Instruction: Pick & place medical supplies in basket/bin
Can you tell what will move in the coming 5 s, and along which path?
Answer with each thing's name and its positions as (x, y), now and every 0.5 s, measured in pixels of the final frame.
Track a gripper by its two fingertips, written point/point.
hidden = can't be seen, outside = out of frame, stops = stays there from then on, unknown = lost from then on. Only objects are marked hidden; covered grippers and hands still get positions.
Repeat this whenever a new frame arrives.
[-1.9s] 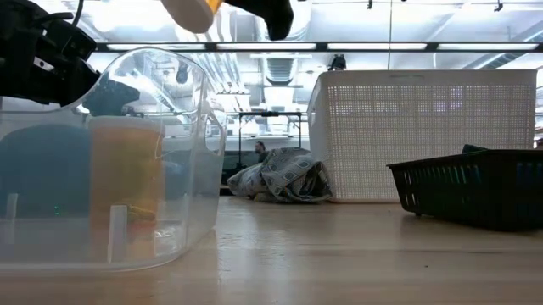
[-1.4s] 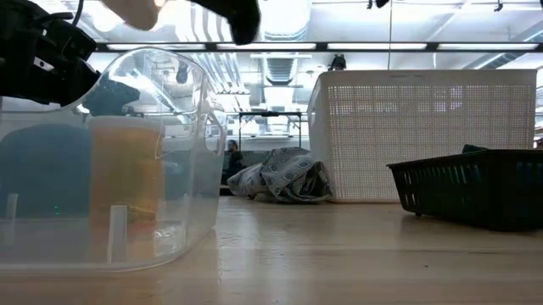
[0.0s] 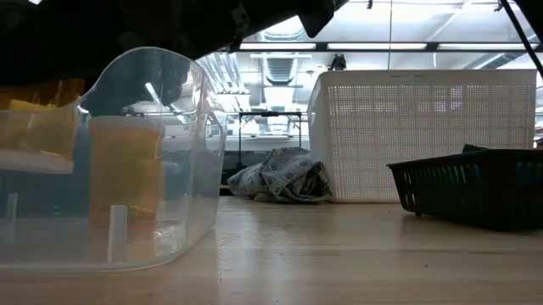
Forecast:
amber pill bottle with white cap: (36, 121) (31, 140) (24, 172) stops
right gripper: (0, 75)/(36, 93) (0, 80)/(38, 98) (0, 86)/(42, 103) (45, 30)/(80, 55) (109, 40)/(134, 62) (142, 99)/(165, 111) (143, 134)/(169, 139) (139, 152)/(167, 155) (134, 169)/(165, 171) (134, 172)/(165, 174) (142, 176)/(163, 177)

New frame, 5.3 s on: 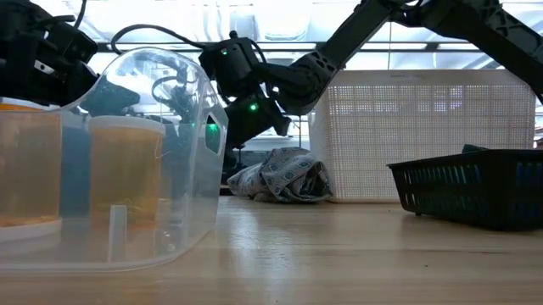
amber pill bottle with white cap: (156, 182) (156, 182) (155, 170) (158, 143) (172, 65) (127, 15) (80, 36) (36, 73) (21, 62) (32, 104) (56, 132)
right gripper: (148, 178)/(161, 179) (148, 178)/(161, 179) (145, 163)/(159, 165) (141, 129)/(157, 136) (156, 33)/(170, 51) outside outside (0, 27)/(25, 64) (0, 11)/(24, 47) (0, 50)/(33, 80) (20, 88)/(52, 111)

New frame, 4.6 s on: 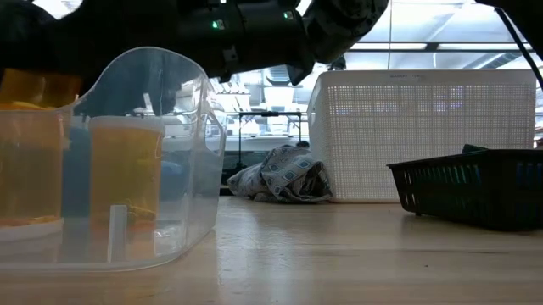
amber pill bottle with white cap: (24, 172) (24, 172) (23, 166) (23, 161) (23, 160) (21, 171) stops
amber pill bottle with white cap: (36, 116) (61, 136) (61, 158) (60, 177) stops
clear plastic bin: (109, 168) (109, 166) (110, 160) (110, 154) (111, 154) (109, 168) stops
right gripper: (0, 61)/(36, 90) (25, 95)/(56, 117) (22, 95)/(63, 119) (19, 95)/(68, 120) (16, 89)/(64, 115) (22, 63)/(66, 90) (110, 61)/(140, 83) (199, 58)/(215, 75) (222, 65)/(234, 81) (235, 54)/(246, 70) (245, 49)/(261, 59)

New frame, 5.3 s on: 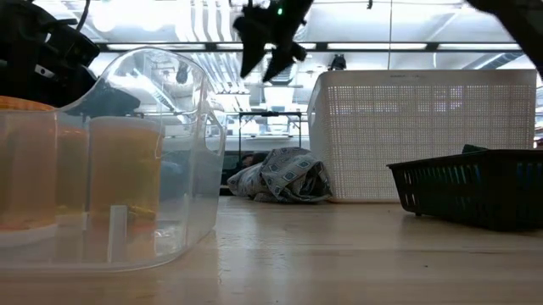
patterned grey cloth: (282, 176) (282, 176) (282, 177) (283, 178) (284, 178) (286, 180) (287, 178) (285, 176) (276, 172) (265, 165) (262, 119)
right gripper: (243, 78)/(264, 81) (238, 119)/(263, 118) (245, 142)/(274, 140) (253, 166)/(286, 162) (259, 182)/(293, 177) (260, 186)/(294, 182) (269, 186)/(286, 183) (273, 185)/(282, 182) (265, 175)/(272, 173) (254, 160)/(260, 159) (252, 110)/(259, 110)

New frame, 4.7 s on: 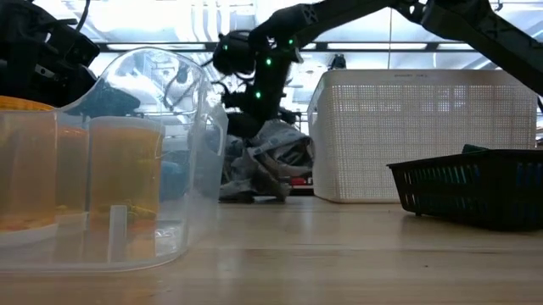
patterned grey cloth: (261, 163) (262, 89) (299, 36) (331, 8) (338, 19) (350, 40) (364, 81) (376, 110) (384, 122) (392, 135) (403, 145)
right gripper: (250, 154)/(257, 153) (254, 81)/(261, 81) outside outside outside (350, 28)/(357, 28) (359, 73)/(365, 73) (368, 105)/(375, 105) (380, 118)/(386, 118) (391, 130)/(398, 130) (405, 142)/(412, 142)

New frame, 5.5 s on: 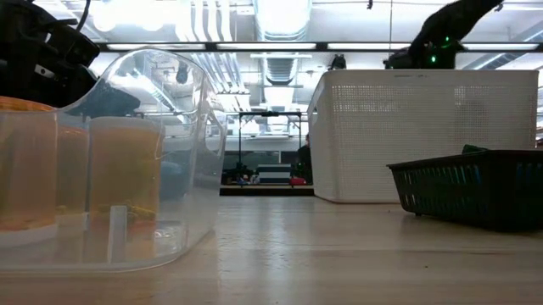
right gripper: (421, 152)/(428, 152) (418, 163)/(428, 163) (410, 165)/(435, 165) (405, 164)/(436, 164) (401, 162)/(433, 162) (397, 155)/(428, 156) (387, 140)/(416, 142) (366, 98)/(389, 103) (337, 69)/(353, 77) (320, 57)/(329, 65) (316, 47)/(323, 58)

